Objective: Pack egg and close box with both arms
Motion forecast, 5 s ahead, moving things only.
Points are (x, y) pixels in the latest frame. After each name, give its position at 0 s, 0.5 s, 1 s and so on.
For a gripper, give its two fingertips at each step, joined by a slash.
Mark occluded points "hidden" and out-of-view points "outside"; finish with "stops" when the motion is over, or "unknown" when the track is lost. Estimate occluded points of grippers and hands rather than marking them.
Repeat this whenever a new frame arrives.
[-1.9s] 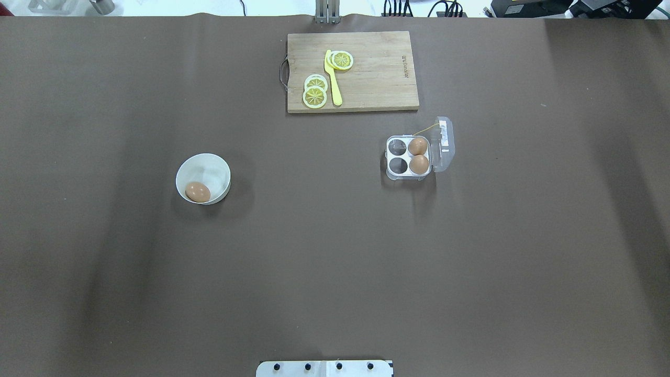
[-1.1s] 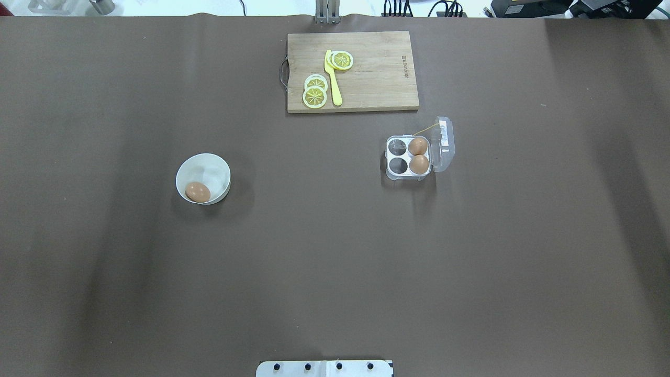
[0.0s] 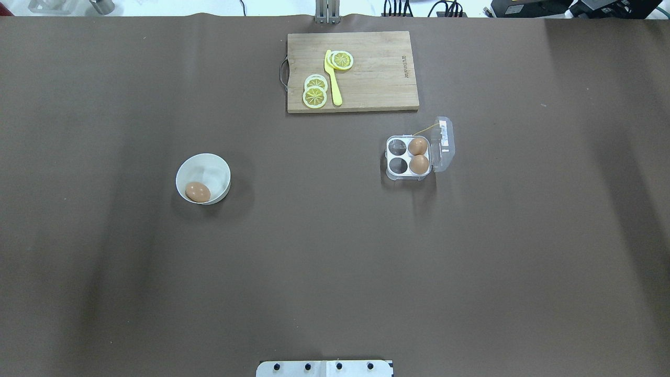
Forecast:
robot's left gripper: outside outside outside outside outside/(34, 82) (102, 101)/(141, 100) (148, 136)/(187, 132) (183, 162)/(219, 158) (190, 175)/(223, 172) (191, 182)/(221, 180) (188, 184)/(218, 182)

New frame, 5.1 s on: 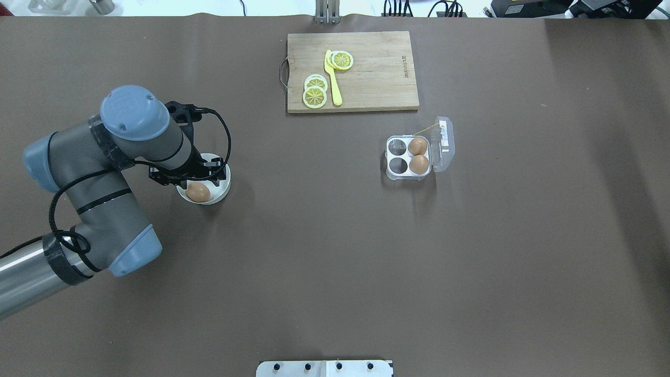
brown egg: (198, 192) (199, 192) (202, 193) (204, 195) (205, 195) (205, 195) (205, 196) (204, 193) (204, 178) (222, 156) (274, 136)
robot's left gripper: (187, 185)/(217, 182) (188, 188)/(217, 186) (188, 192)/(218, 190) (189, 194)/(219, 192) (191, 195)/(220, 194) (191, 196)/(219, 194) (192, 196)/(218, 195) (192, 194)/(218, 193) (187, 180)/(214, 178) (209, 156)/(236, 152) (265, 140)/(288, 130)

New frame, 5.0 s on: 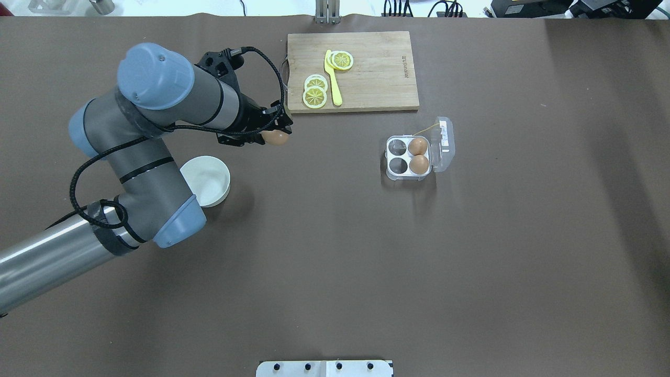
brown egg: (274, 136) (333, 138) (384, 143) (408, 150) hidden hidden hidden hidden hidden (398, 145) (398, 145)
robot's left gripper: (265, 140)/(288, 130) (323, 141)/(345, 129) (375, 145)/(397, 132) (398, 151)/(421, 138) (398, 154)/(420, 142) (394, 152)/(416, 139) (393, 150)/(414, 138) (391, 151)/(411, 140) (391, 151)/(409, 141) (388, 146)/(410, 133) (349, 131)/(383, 112)

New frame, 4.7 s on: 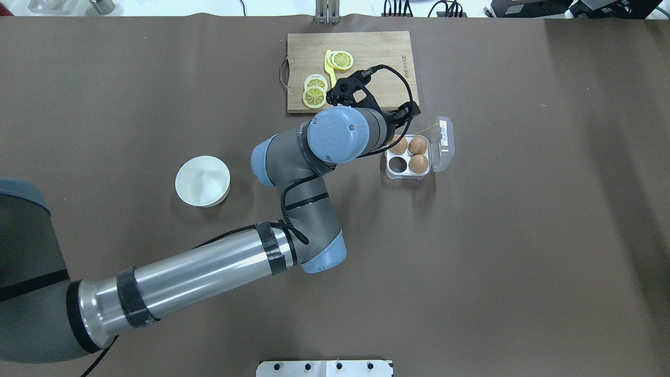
robot's left gripper: (379, 135)/(405, 120) (323, 125)/(359, 107) (234, 86)/(276, 66) (171, 67)/(214, 45) (151, 60)/(194, 39) (148, 61)/(191, 40) (142, 59)/(185, 39) (114, 71)/(158, 56) (4, 78)/(52, 78) outside outside
robot's right gripper: outside outside (645, 126)/outside (534, 131)/(556, 136) (481, 146)/(481, 146) (447, 141)/(447, 141) (411, 137)/(411, 137) (399, 115)/(404, 117) (493, 74)/(531, 78) (613, 64)/(660, 62) outside

